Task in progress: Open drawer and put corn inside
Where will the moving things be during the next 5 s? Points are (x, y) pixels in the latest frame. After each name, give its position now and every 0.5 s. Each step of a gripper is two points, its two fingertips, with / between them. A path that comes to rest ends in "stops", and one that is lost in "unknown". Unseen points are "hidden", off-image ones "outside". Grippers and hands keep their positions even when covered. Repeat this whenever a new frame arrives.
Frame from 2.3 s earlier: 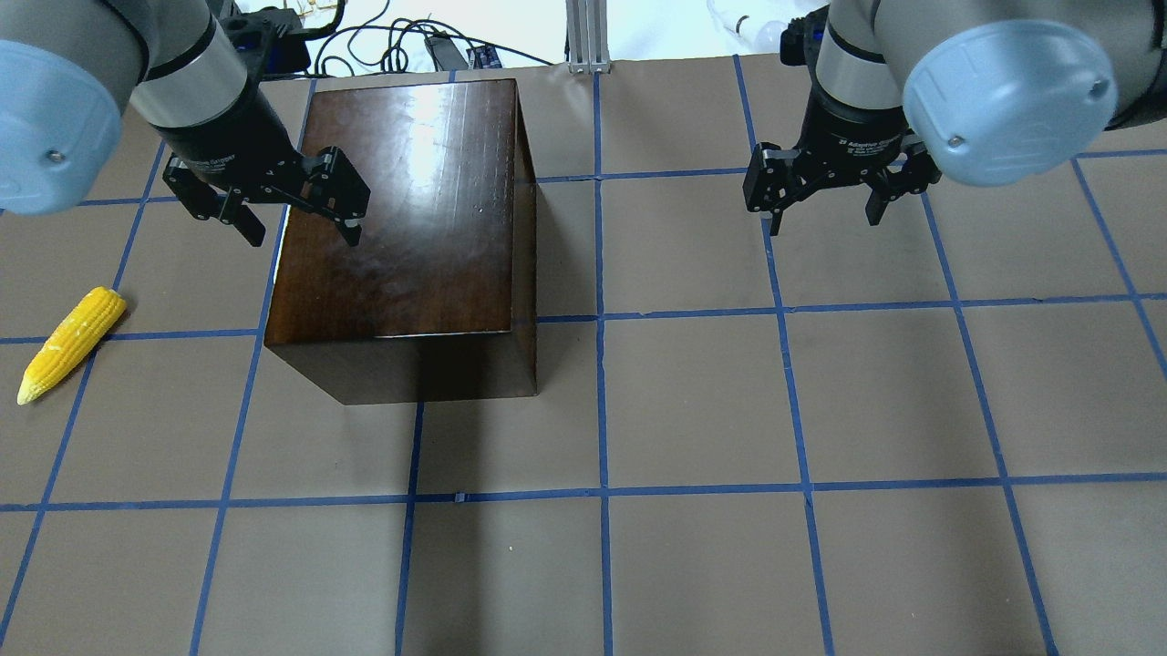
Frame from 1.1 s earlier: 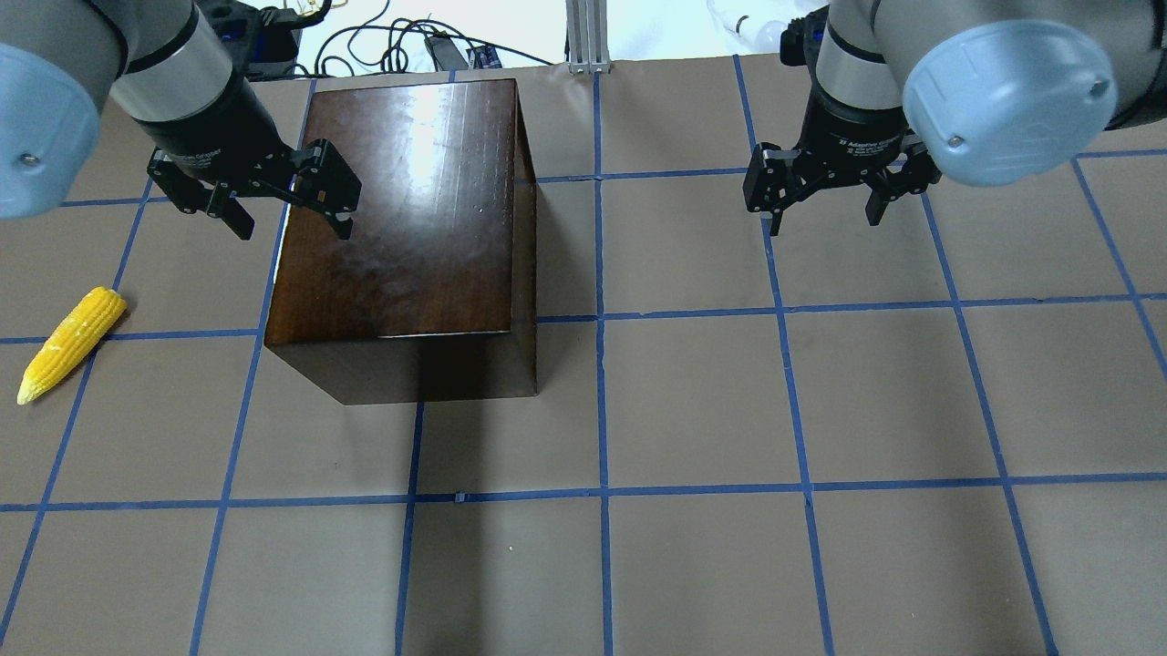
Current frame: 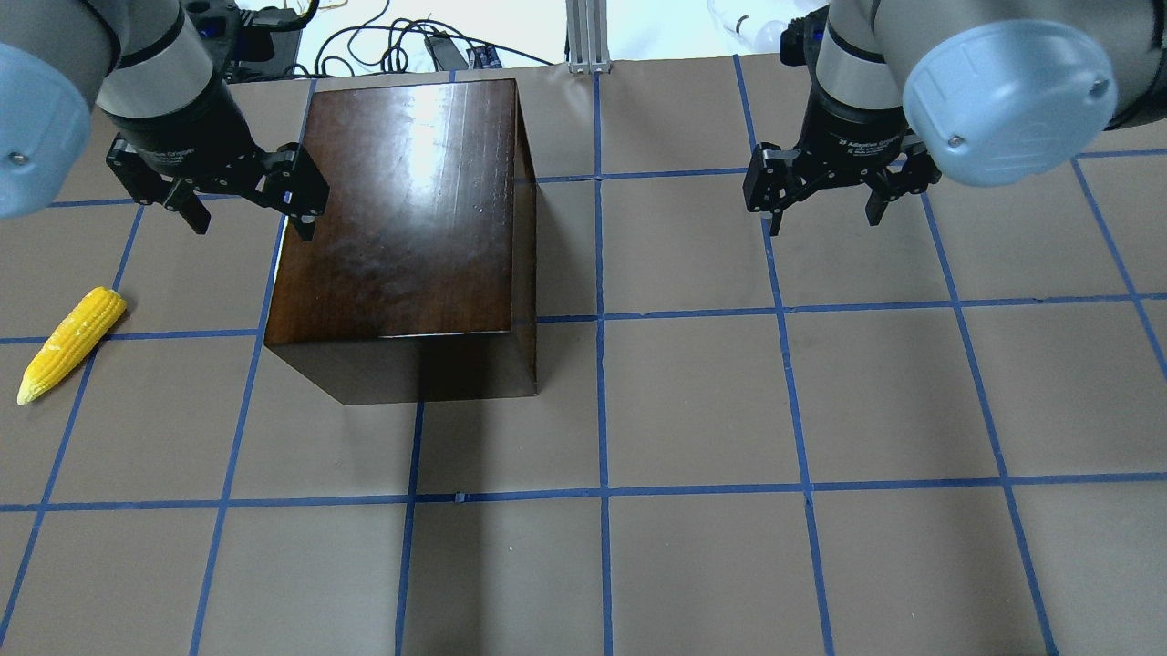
robot's left gripper: (211, 227)/(307, 232) (222, 223)/(317, 227) (236, 223)/(330, 226) (247, 224)/(338, 230) (194, 212)/(287, 211) (119, 209)/(208, 200) (100, 219)/(172, 214) (150, 230)/(207, 224) (190, 240)/(239, 230) (216, 249)/(262, 233) (229, 256)/(273, 236)

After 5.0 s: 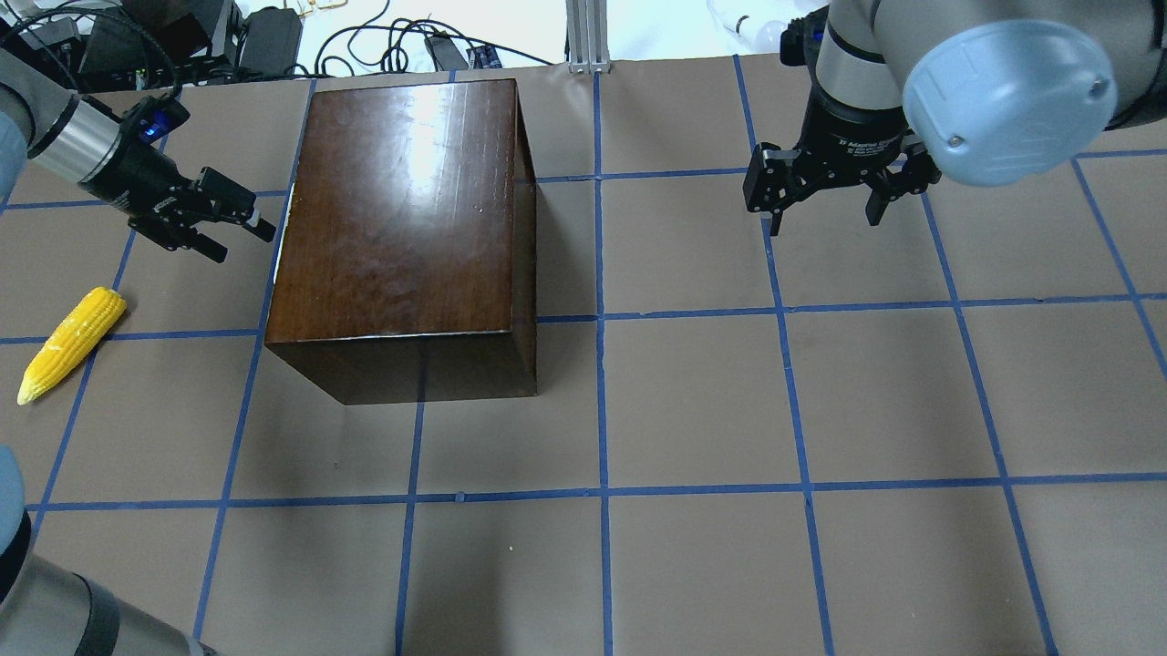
wooden drawer with white handle: hidden hidden hidden hidden hidden hidden (367, 233) (358, 233) (350, 234) (341, 235) (334, 236)
robot's left gripper: (228, 256)/(272, 236) (241, 259)/(283, 238) (248, 265)/(290, 244) (254, 269)/(295, 247) (261, 270)/(300, 247) (263, 267)/(302, 245) (256, 259)/(296, 239) (248, 258)/(289, 239) (242, 258)/(283, 239) (233, 260)/(275, 243) (226, 258)/(269, 243)

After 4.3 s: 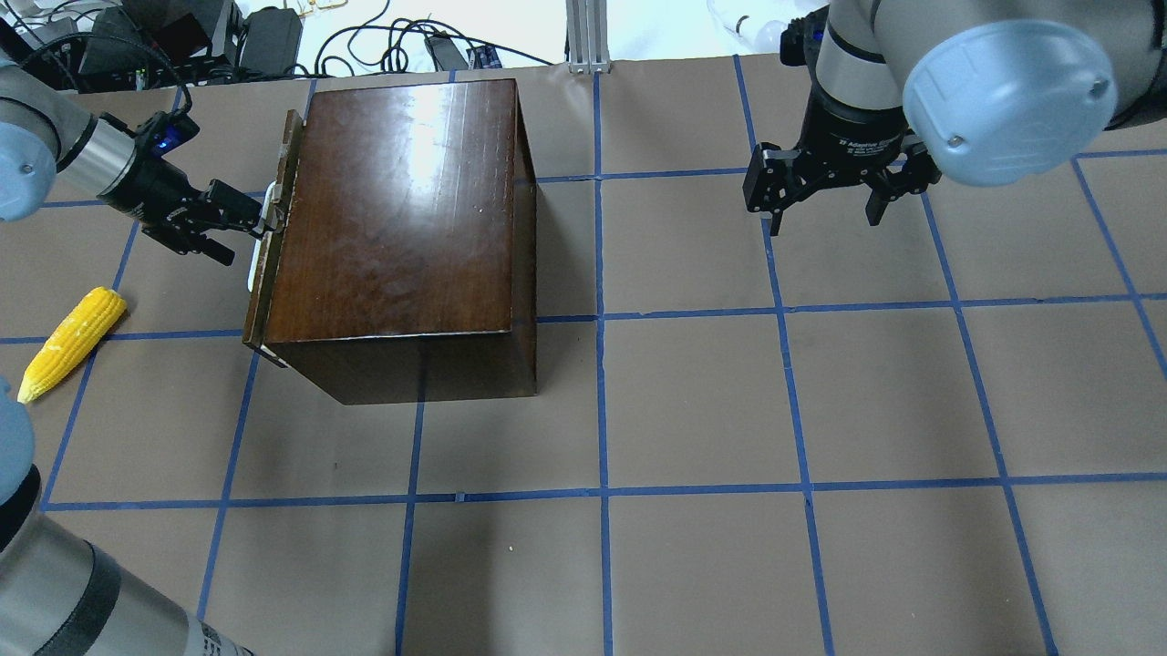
wooden drawer with white handle: (345, 235) (337, 236) (330, 236) (321, 237) (306, 239) (293, 241) (281, 243) (275, 244) (268, 246) stops
robot's left gripper: (235, 259)/(277, 242) (228, 259)/(271, 244) (224, 257)/(268, 243) (209, 256)/(253, 241) (197, 256)/(240, 241) (179, 256)/(223, 241) (167, 259)/(211, 245) (161, 262)/(207, 247) (151, 263)/(198, 250) (141, 265)/(190, 252) (123, 255)/(174, 244)

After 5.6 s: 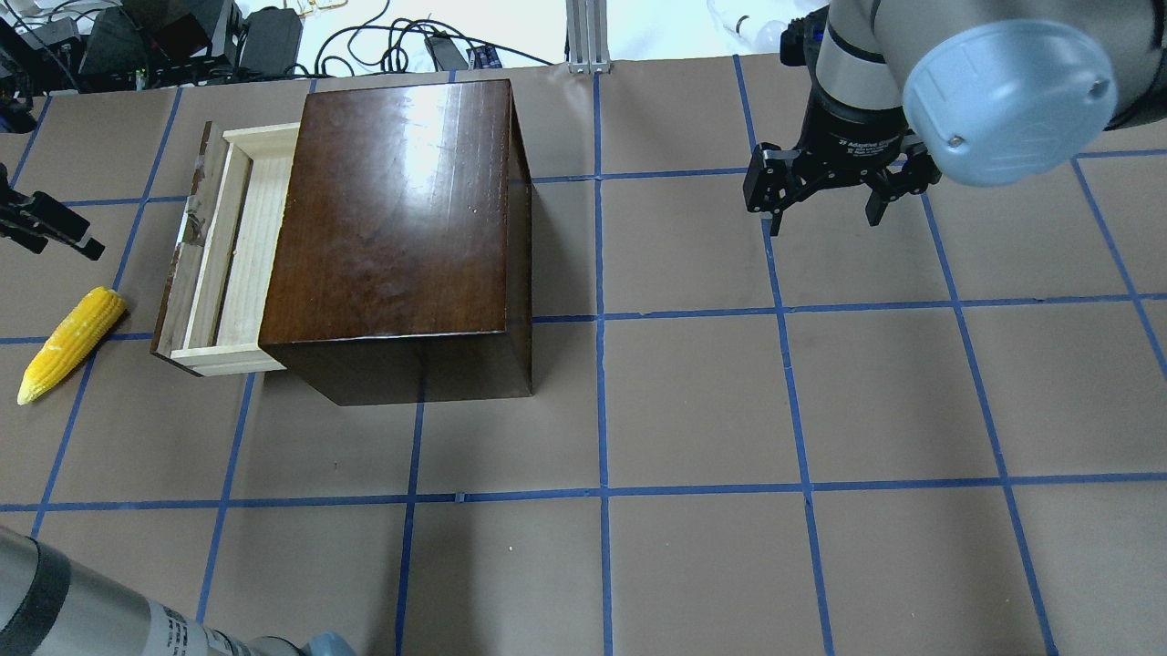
yellow corn cob: (71, 343) (71, 343) (71, 343) (71, 343) (71, 343) (55, 310) (36, 272) (19, 215) (76, 181) (151, 193) (212, 213)
robot's left gripper: (45, 248)/(98, 253) (25, 266)/(68, 292) (30, 298)/(66, 330) (41, 316)/(74, 348) (55, 327)/(85, 356) (62, 329)/(76, 341) (33, 281)/(45, 288) (4, 221)/(20, 226) (61, 177)/(80, 180) (169, 191)/(187, 189) (207, 215)/(225, 212)

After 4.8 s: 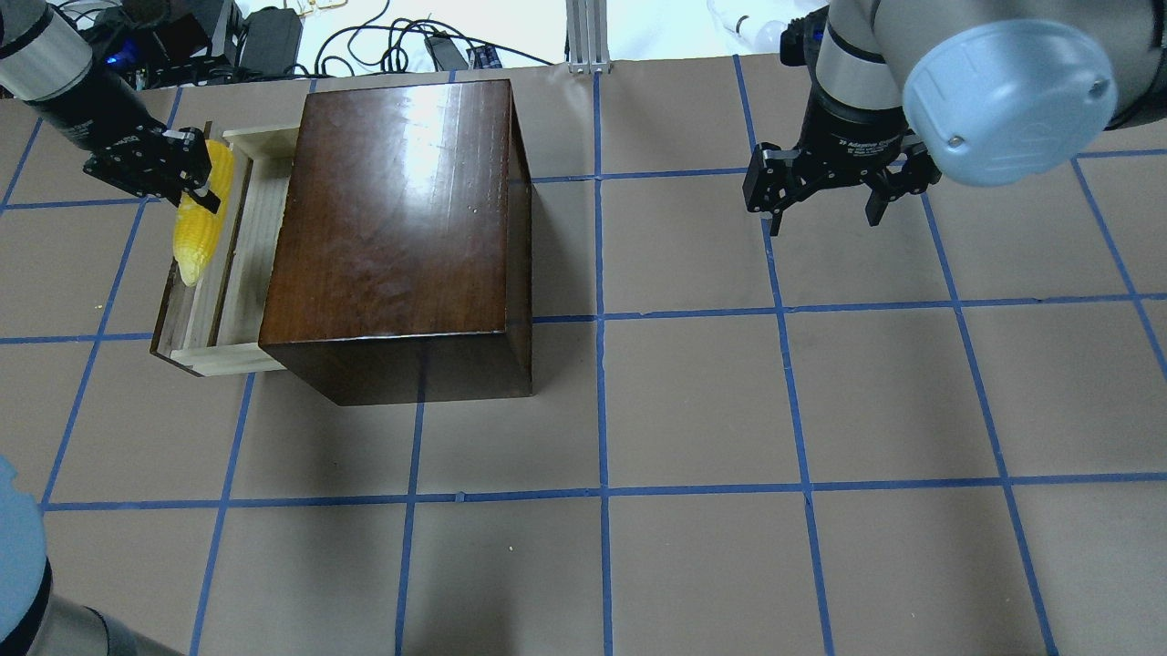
yellow corn cob: (201, 210) (229, 219) (246, 231) (260, 246) stops
robot's left gripper: (197, 211)/(215, 208) (225, 219)/(242, 216) (243, 229)/(260, 226) (231, 228)/(273, 219) (202, 209)/(262, 197) (167, 173)/(239, 162) (187, 153)/(272, 151) (252, 186)/(341, 185) (274, 202)/(362, 204) (284, 211)/(371, 214) (287, 206)/(373, 209)

